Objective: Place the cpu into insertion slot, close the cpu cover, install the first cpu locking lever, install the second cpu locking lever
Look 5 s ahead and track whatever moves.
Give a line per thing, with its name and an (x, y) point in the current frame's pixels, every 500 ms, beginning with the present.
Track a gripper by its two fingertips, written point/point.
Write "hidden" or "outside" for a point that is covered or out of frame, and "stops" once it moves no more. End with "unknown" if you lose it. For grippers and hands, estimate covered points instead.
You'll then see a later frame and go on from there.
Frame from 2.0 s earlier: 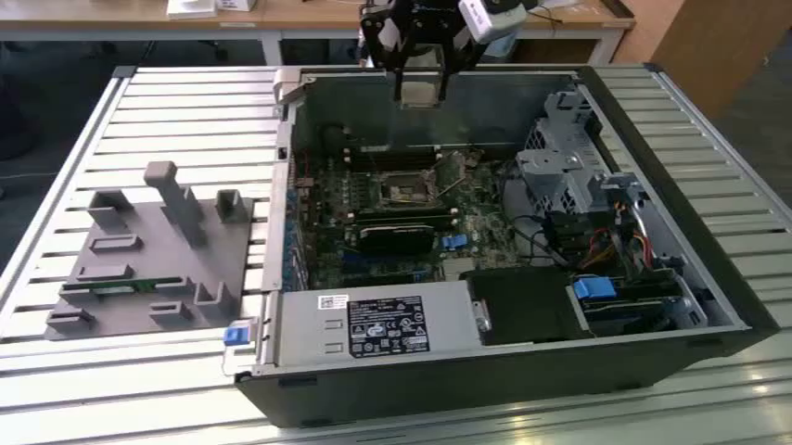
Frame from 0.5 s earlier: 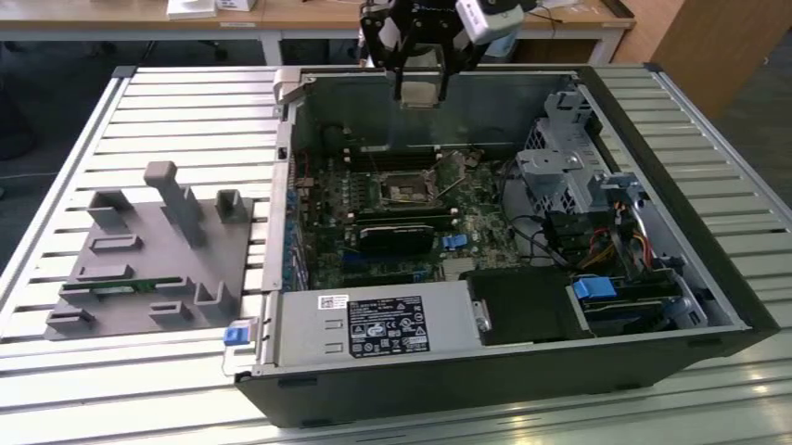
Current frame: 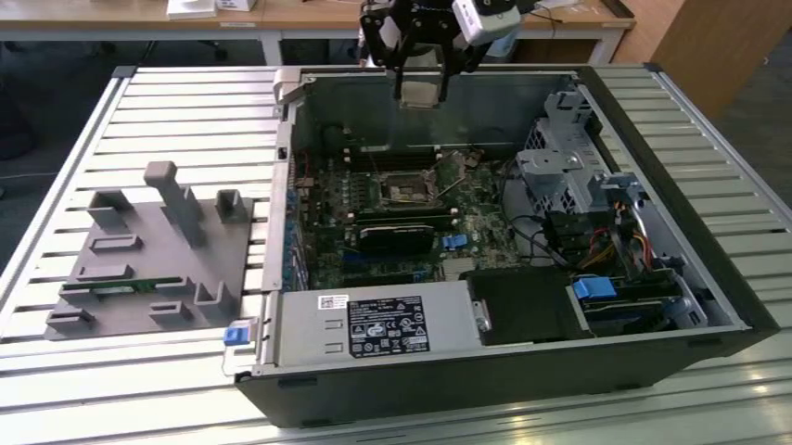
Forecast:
gripper: (437, 105)/(400, 103) (438, 106)/(401, 102) (439, 108)/(403, 102) (440, 109)/(404, 102) (440, 112)/(405, 102) (441, 114)/(407, 103) (441, 116)/(408, 103) (441, 118)/(410, 104) stops

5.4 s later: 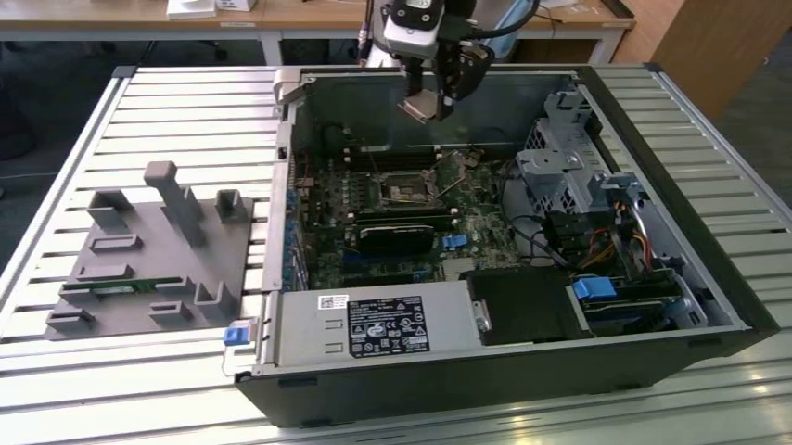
gripper: (441, 124)/(416, 106) (441, 126)/(417, 106) (440, 127)/(419, 107) (440, 129)/(420, 107) (439, 131)/(422, 109) (438, 135)/(422, 113) (437, 139)/(421, 116) stops

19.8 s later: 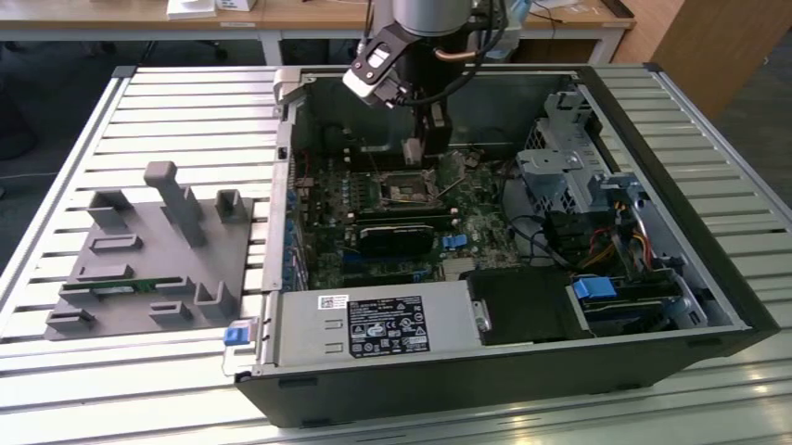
silver square CPU: (418, 151) (418, 155) (418, 159) (417, 162) (417, 167) (415, 168) (413, 169) (411, 170) stops
gripper: (428, 172)/(423, 149) (428, 176)/(422, 152) (427, 180)/(422, 156) (426, 184)/(421, 161) (426, 188)/(420, 165) (425, 188)/(419, 165) (421, 189)/(416, 166) (417, 190)/(413, 167) (416, 193)/(411, 171) stops

